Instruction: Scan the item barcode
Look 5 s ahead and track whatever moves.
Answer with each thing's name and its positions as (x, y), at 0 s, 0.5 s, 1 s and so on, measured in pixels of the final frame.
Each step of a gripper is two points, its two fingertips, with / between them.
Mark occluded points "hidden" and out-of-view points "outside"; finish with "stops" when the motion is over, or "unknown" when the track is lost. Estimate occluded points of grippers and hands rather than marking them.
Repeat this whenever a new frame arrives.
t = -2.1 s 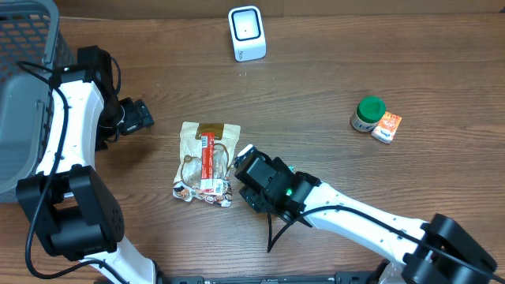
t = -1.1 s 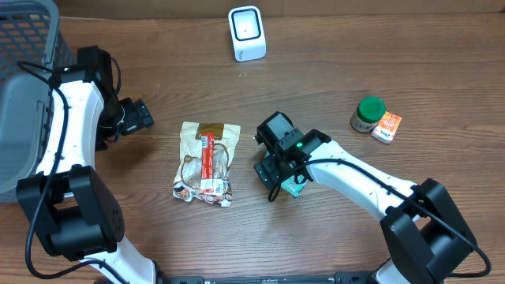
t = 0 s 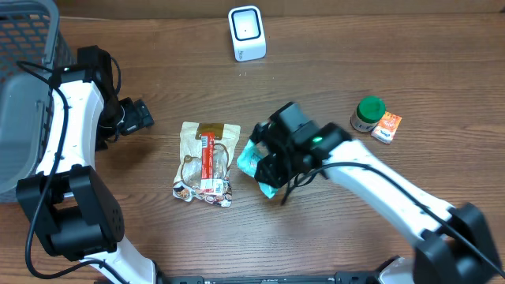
teal packet: (260, 169) (267, 156) (275, 144) (285, 144) (297, 154) (297, 154) (297, 154) (297, 154) (280, 154) (275, 150) (278, 156)
right gripper: (260, 174)/(264, 167) (266, 162)/(268, 157) (271, 151)/(273, 148) (285, 147)/(286, 143) (304, 148)/(305, 142) (301, 162)/(302, 155) (301, 155)/(302, 148) (314, 160)/(314, 152) (272, 164)/(273, 159) (264, 158)/(264, 153) (291, 148)/(291, 140)

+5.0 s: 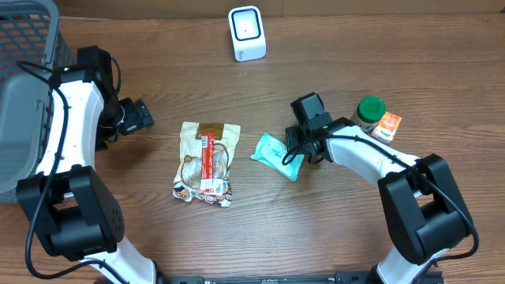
teal packet: (278, 156) (277, 166) (277, 166) (277, 167) (277, 167) (278, 158) (287, 122) (287, 120) (281, 107) (248, 41) (238, 6)
right gripper: (291, 148)/(291, 140) (282, 144)/(282, 136) (276, 159)/(283, 150) (271, 172)/(284, 161) (273, 170)/(282, 162) (275, 161)/(280, 156) (288, 133)/(289, 130) (290, 131)/(290, 129) (282, 119)/(283, 116) (245, 57)/(246, 55) (243, 7)/(246, 5)

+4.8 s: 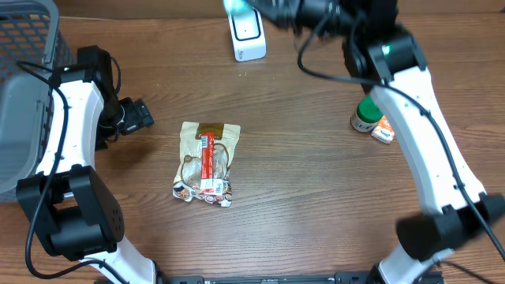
teal packet: (237, 2) (239, 12) (243, 20) (251, 24) (259, 28) (284, 68) (308, 108) (333, 148) (335, 148) (343, 147) (356, 143)
right gripper: (245, 2)/(246, 0) (242, 15)/(245, 13) (240, 26)/(245, 23) (247, 28)/(252, 25) (254, 30)/(260, 28) (277, 67)/(283, 64) (299, 103)/(306, 101) (322, 140)/(329, 137) (305, 139)/(326, 137) (307, 147)/(329, 146) (312, 143)/(333, 145)

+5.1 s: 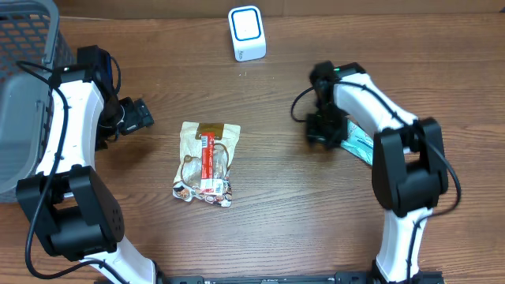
right gripper: (313, 142)/(333, 144) (263, 122)/(266, 115) (237, 141)/(238, 133) (215, 153)/(216, 146) (207, 156)/(207, 149) (203, 157)/(203, 150) (198, 169)/(197, 162) (199, 175)/(198, 168) (200, 175)/(201, 168) (203, 175)/(203, 168) (206, 174)/(206, 168)

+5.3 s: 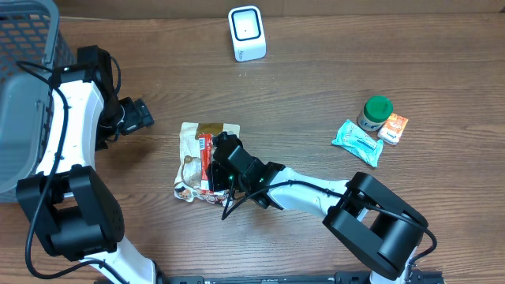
red stick sachet: (206, 163) (212, 164) (219, 164) (226, 165) (231, 163) (237, 162) (240, 157) (244, 151) (253, 142) (258, 131) (255, 59)
right gripper: (208, 174)/(208, 168) (214, 174)/(215, 169) (221, 175)/(222, 170) (229, 175)/(230, 171) (233, 173)/(235, 169) (238, 171)/(240, 167) (241, 166)/(244, 163) (246, 161)/(249, 158) (255, 155)/(258, 151) (258, 148)/(262, 145) (257, 89)/(261, 87)

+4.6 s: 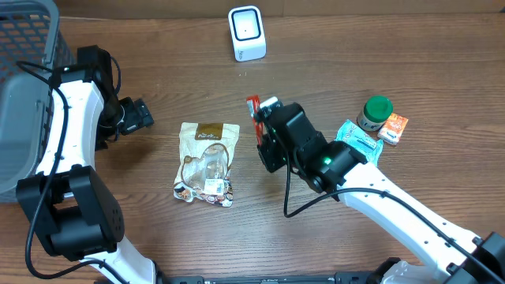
red stick sachet: (259, 129) (254, 41) (261, 23) (264, 22) (266, 24) (264, 36) (262, 38) (258, 30) (267, 63) (295, 124) (298, 136)
right gripper: (259, 147)/(263, 144) (256, 75)/(260, 73) (263, 52)/(268, 50) (269, 42)/(273, 40) (272, 36)/(276, 33) (268, 45)/(272, 42) (267, 46)/(271, 44) (263, 41)/(267, 39) (270, 72)/(274, 70) (293, 127)/(298, 125) (296, 141)/(302, 140)

